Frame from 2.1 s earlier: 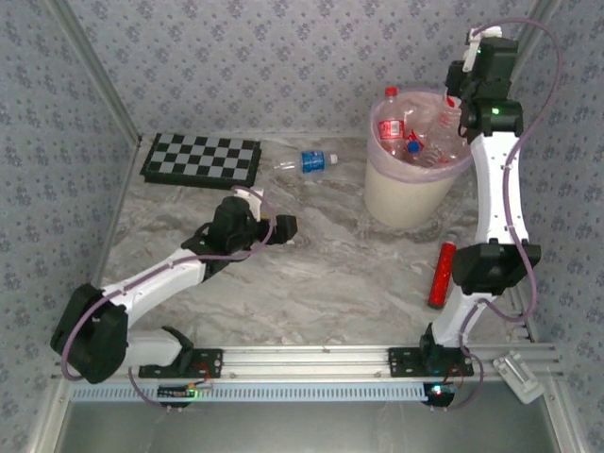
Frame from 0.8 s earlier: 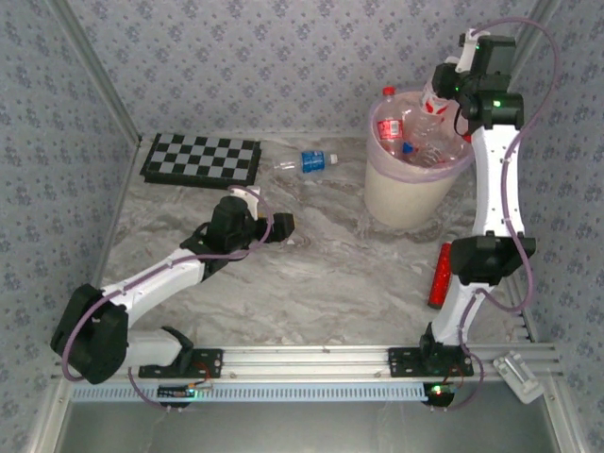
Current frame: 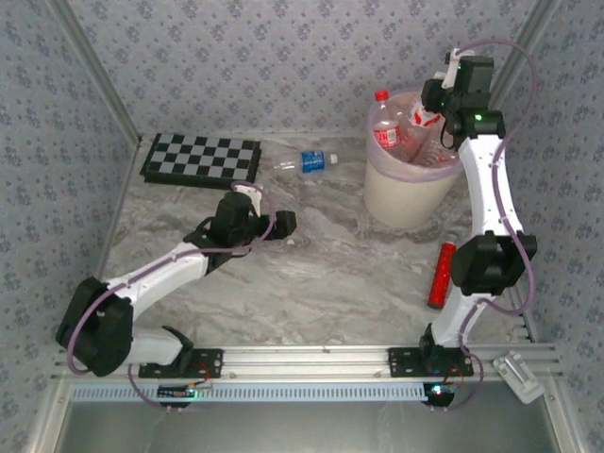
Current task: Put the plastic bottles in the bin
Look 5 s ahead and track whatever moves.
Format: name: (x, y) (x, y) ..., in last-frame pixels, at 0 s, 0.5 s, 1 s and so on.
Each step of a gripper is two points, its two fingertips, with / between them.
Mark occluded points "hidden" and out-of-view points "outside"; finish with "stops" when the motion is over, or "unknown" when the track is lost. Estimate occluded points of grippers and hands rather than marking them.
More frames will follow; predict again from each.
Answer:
clear bottle with blue label: (304, 162) (304, 162) (304, 162) (304, 162) (304, 162) (305, 160) (302, 153) (298, 151) (298, 167) (336, 145) (384, 114)
white-capped bottle with red and white label: (421, 120) (412, 123) (423, 137) (425, 136) stops
red-capped bottle with red label: (386, 133) (381, 137) (379, 148) (379, 148) (379, 148) (379, 148) (379, 148) (379, 148) hidden hidden hidden
robot's left gripper: (264, 217)/(292, 217) (267, 214)/(296, 212) (274, 189)/(304, 193) (282, 162)/(308, 175) (296, 149)/(316, 166) (286, 160)/(305, 177) (286, 171)/(297, 180) (265, 161)/(281, 166) (280, 193)/(295, 196) (307, 194)/(320, 200) (316, 187)/(337, 199)
robot's right gripper: (428, 92)/(438, 93) (422, 91)/(432, 92) (433, 103)/(447, 108) (426, 98)/(461, 109) (442, 128)/(479, 142) (431, 163)/(463, 176) (422, 179)/(452, 192) (418, 157)/(441, 168) (328, 151)/(351, 153) (305, 156)/(329, 159) (328, 148)/(340, 150)

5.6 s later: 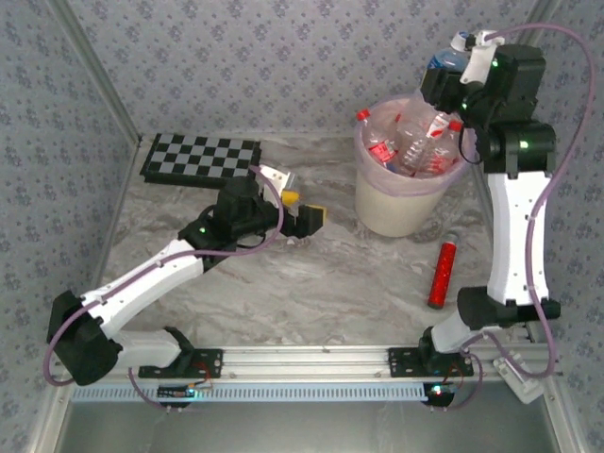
cream bin with purple liner: (410, 168) (404, 168) (399, 168) (397, 169) (396, 169) (395, 168) (396, 168) (397, 167) (390, 165) (370, 161) (342, 157)
clear bottle with blue label: (441, 77) (418, 109) (398, 134) (393, 131) (388, 130) (385, 133) (383, 133) (384, 132) (377, 131) (356, 128) (327, 123)
white-capped bottle with red and white label: (428, 136) (424, 137) (421, 139) (420, 139) (418, 140) (415, 140) (414, 138) (414, 136) (406, 133) (384, 130) (357, 126)
red-capped bottle with red label: (379, 148) (375, 146) (370, 145) (368, 146) (366, 146) (365, 145) (364, 144) (364, 143) (356, 142) (335, 139) (304, 133)
robot's left gripper: (299, 198)/(324, 211) (294, 200)/(321, 211) (291, 199)/(318, 208) (289, 198)/(317, 206) (291, 199)/(318, 207) (290, 201)/(317, 209) (287, 201)/(314, 209) (284, 202)/(312, 210) (271, 201)/(301, 205) (213, 203)/(246, 199) (190, 211)/(226, 207)
robot's right gripper: (430, 75)/(450, 77) (408, 110)/(425, 110) (384, 126)/(399, 124) (383, 118)/(407, 115) (410, 101)/(439, 101) (382, 115)/(395, 115) (380, 122)/(397, 122) (460, 103)/(500, 116) (439, 129)/(464, 146) (393, 134)/(418, 144) (354, 140)/(379, 147)

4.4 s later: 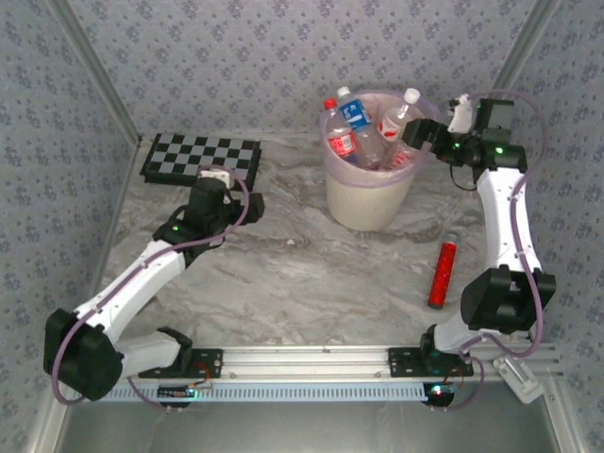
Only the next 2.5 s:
cream bin with purple liner: (376, 162) (347, 158) (325, 155) stops
clear bottle with blue label: (361, 128) (333, 124) (311, 121) stops
white-capped bottle with red and white label: (389, 130) (362, 127) (341, 124) stops
red-capped bottle with red label: (341, 140) (310, 134) (286, 130) stops
robot's left gripper: (223, 202)/(257, 199) (192, 211)/(227, 207) (167, 223)/(202, 216) (161, 226)/(194, 220) (165, 220)/(198, 216) (166, 220)/(198, 215)
robot's right gripper: (404, 133)/(429, 145) (348, 141)/(373, 147) (409, 173)/(440, 183) (401, 206)/(435, 208) (397, 215)/(431, 214) (409, 218)/(442, 221)

